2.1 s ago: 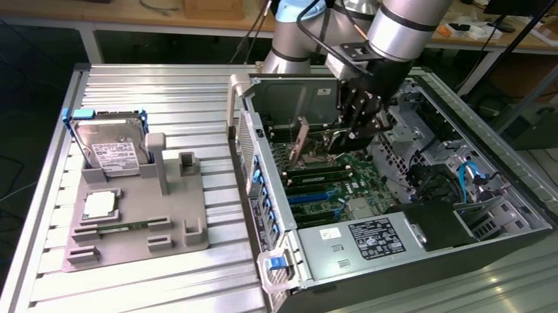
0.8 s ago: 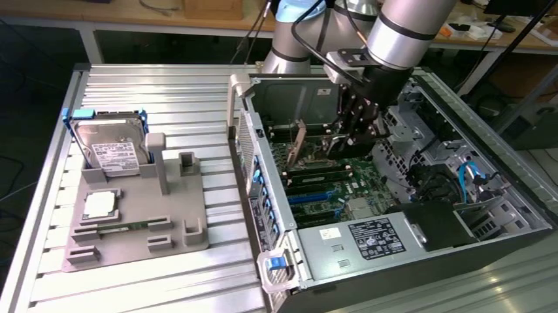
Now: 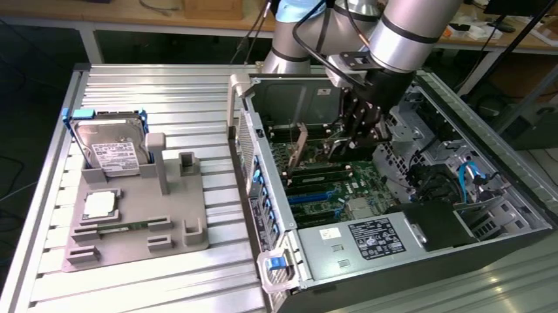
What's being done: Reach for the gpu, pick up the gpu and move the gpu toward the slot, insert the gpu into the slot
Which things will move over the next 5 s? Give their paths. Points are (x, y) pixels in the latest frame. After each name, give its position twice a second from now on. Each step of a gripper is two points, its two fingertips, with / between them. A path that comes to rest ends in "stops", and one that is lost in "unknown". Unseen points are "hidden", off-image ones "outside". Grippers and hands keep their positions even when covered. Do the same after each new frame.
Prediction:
graphics card: (334, 151) (335, 154) (336, 158) (338, 161) (337, 163) (334, 165) (331, 166) (328, 167) (325, 169) (323, 170) (321, 171)
gripper: (343, 143)/(347, 150) (344, 146)/(348, 153) (346, 149)/(350, 156) (347, 152)/(351, 159) (348, 154)/(353, 161) (344, 156)/(348, 163) (340, 157)/(344, 165) (337, 158)/(341, 166) (333, 160)/(337, 167) (330, 162)/(334, 169) (328, 165)/(332, 172)

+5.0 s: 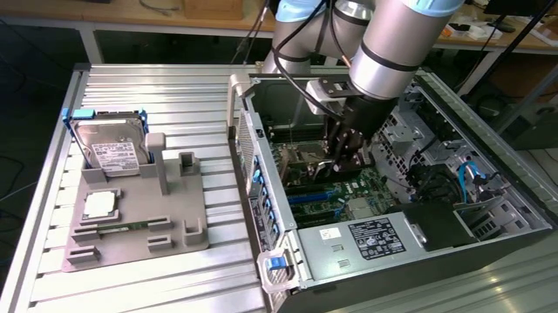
graphics card: (321, 171) (320, 173) (319, 175) (318, 176) (318, 176) (317, 176) (316, 177) (315, 178) stops
gripper: (328, 165)/(332, 172) (327, 167)/(331, 175) (326, 169)/(329, 177) (327, 169)/(330, 177) (327, 169)/(330, 177) (325, 170)/(329, 177) (324, 171)/(328, 178) (323, 172)/(326, 179) (321, 173)/(325, 180) stops

